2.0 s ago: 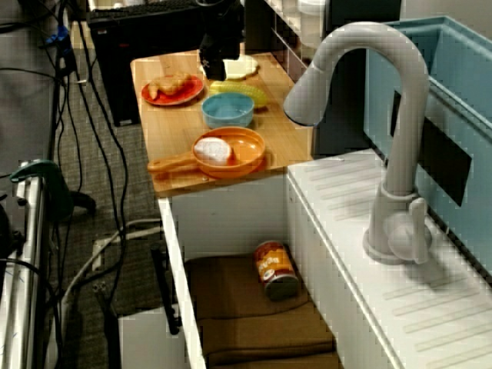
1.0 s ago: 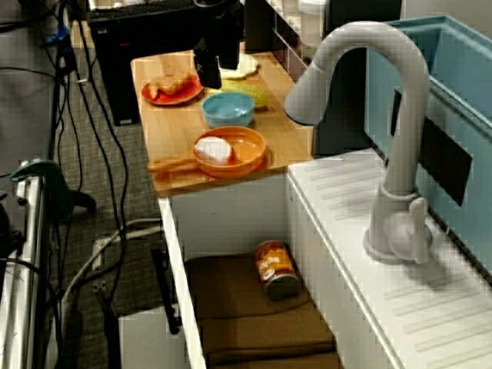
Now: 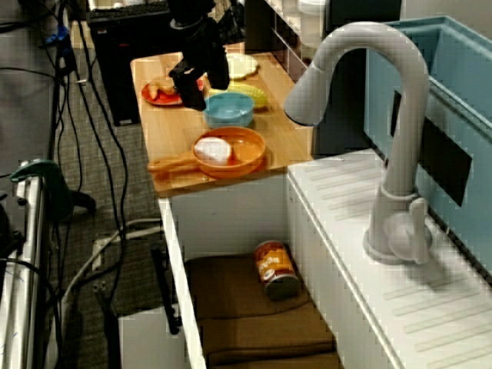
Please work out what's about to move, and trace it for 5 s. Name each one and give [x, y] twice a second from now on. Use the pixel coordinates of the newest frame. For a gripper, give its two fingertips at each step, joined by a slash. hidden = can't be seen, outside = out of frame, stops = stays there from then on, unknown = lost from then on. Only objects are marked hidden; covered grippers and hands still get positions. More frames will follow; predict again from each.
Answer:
blue bowl: [228, 110] [228, 110] [228, 110] [228, 110] [228, 110] [227, 105] [228, 87] [232, 77] [236, 75] [223, 83] [212, 98]
black robot gripper: [198, 109]/[220, 88] [198, 109]/[222, 88] [200, 112]/[224, 92] [200, 122]/[224, 102] [198, 130]/[221, 110] [206, 121]/[214, 112] [209, 103]/[217, 94] [209, 93]/[218, 83] [208, 89]/[218, 78] [191, 95]/[201, 85] [176, 110]/[187, 98]

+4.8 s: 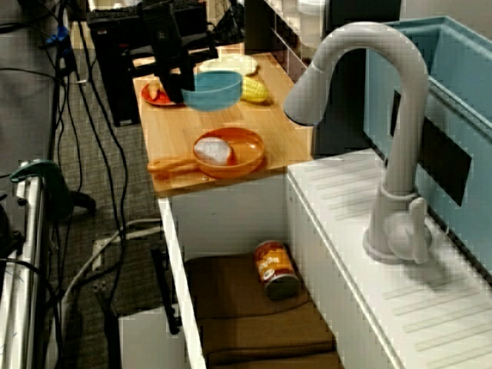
blue bowl: [211, 91] [212, 109] [214, 125] [216, 137] [213, 279] [245, 291] stops
black robot gripper: [177, 102]/[187, 91] [176, 121]/[187, 110] [176, 137]/[188, 126] [176, 150]/[189, 139] [179, 158]/[214, 150] [186, 143]/[235, 128] [194, 145]/[232, 124] [207, 138]/[240, 116] [214, 125]/[247, 105] [209, 109]/[241, 92] [213, 112]/[232, 102]

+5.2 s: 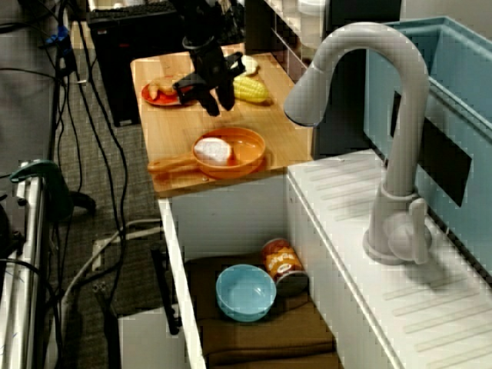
orange frying pan: [219, 155] [219, 156] [221, 158] [223, 177] [226, 209] [228, 234] stops
white and orange toy sushi: [214, 151] [214, 152] [215, 154] [221, 181] [230, 225] [238, 260] stops
black robot gripper: [215, 115]/[228, 108] [217, 119]/[224, 116] [216, 132]/[224, 129] [220, 142]/[229, 140] [227, 150]/[236, 148] [230, 149]/[239, 148] [218, 118]/[232, 112] [209, 100]/[236, 86] [211, 95]/[245, 85] [213, 87]/[244, 74] [219, 85]/[247, 71]

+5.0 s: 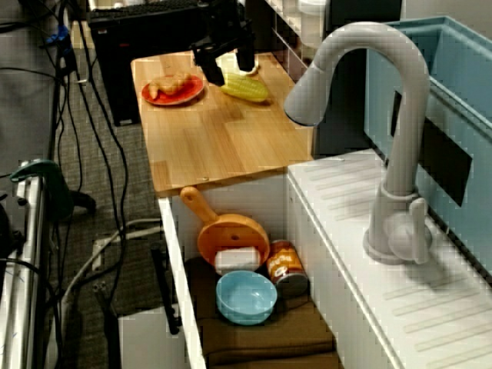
yellow corn cob: [243, 88] [243, 88] [243, 88] [243, 88] [243, 88] [243, 88] [242, 89] [237, 93] [237, 99] [233, 102] [228, 106]
black robot gripper: [219, 85]/[247, 71] [222, 87]/[248, 72] [225, 90]/[249, 75] [226, 93]/[250, 77] [228, 93]/[251, 77] [230, 95]/[252, 79] [229, 95]/[248, 80] [225, 98]/[244, 84] [224, 104]/[244, 90] [219, 107]/[240, 94] [213, 110]/[235, 98]

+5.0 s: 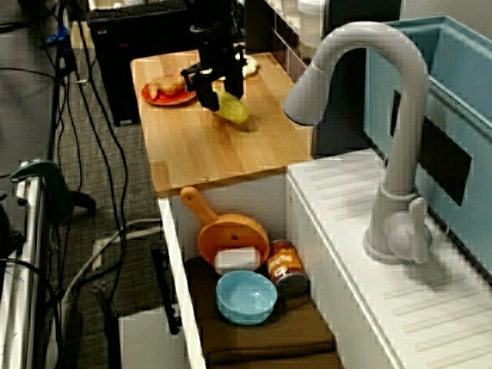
yellow corn cob: [228, 106] [228, 115] [226, 123] [224, 131] [223, 135] stops
black robot gripper: [213, 110]/[235, 98] [212, 119]/[236, 106] [210, 127]/[236, 114] [207, 135]/[235, 122] [205, 139]/[236, 124] [208, 131]/[241, 116] [206, 120]/[239, 104] [202, 107]/[231, 92] [203, 102]/[222, 92] [210, 110]/[222, 105] [214, 117]/[222, 115]

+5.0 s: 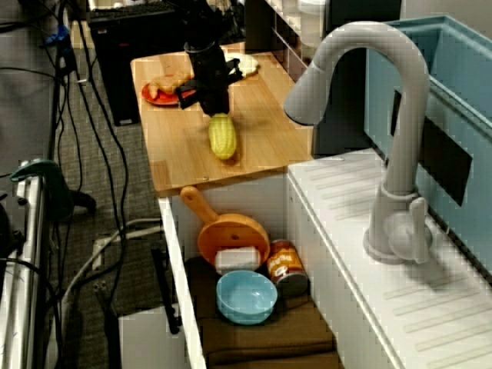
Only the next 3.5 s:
yellow corn cob: [222, 137] [228, 152] [234, 167] [251, 238] [262, 284] [264, 290] stops
black robot gripper: [214, 117]/[222, 115] [213, 135]/[222, 132] [218, 147]/[227, 145] [220, 155]/[229, 153] [219, 152]/[228, 151] [212, 138]/[225, 134] [204, 130]/[234, 118] [204, 125]/[231, 108]

